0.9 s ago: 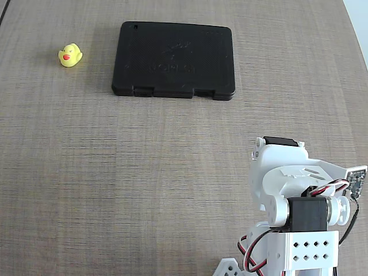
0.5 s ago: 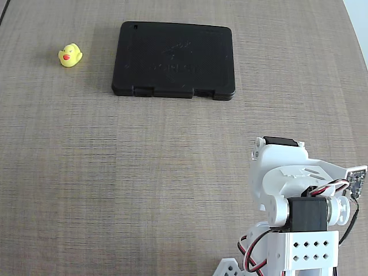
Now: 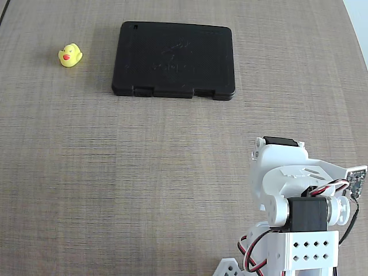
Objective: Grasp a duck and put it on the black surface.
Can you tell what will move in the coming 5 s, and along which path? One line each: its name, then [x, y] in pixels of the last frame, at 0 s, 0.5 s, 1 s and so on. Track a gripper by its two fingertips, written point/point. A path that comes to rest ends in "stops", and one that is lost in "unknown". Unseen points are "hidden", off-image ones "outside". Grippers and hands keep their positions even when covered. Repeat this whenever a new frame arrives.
gripper: [259, 148]/[259, 148] [255, 132]/[255, 132] [192, 72]/[187, 41] [96, 63]/[82, 33] [60, 67]/[46, 42] [76, 61]/[64, 35] [77, 65]/[70, 51] [77, 62]/[75, 58] [102, 28]/[100, 24] outside [203, 31]/[203, 28]

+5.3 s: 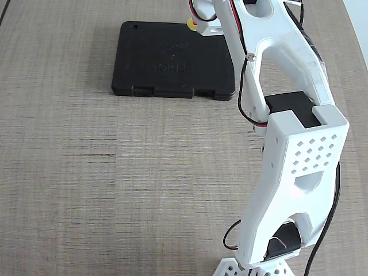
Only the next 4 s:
yellow rubber duck: [200, 21] [187, 32] [175, 43] [170, 47] stops
gripper: [197, 28]/[197, 24] [173, 47]/[172, 44] [172, 54]/[170, 45] [198, 23]/[197, 0] [260, 76]/[261, 71] [268, 127]/[268, 127] [267, 142]/[267, 142] [259, 147]/[259, 147] [259, 147]/[259, 147]

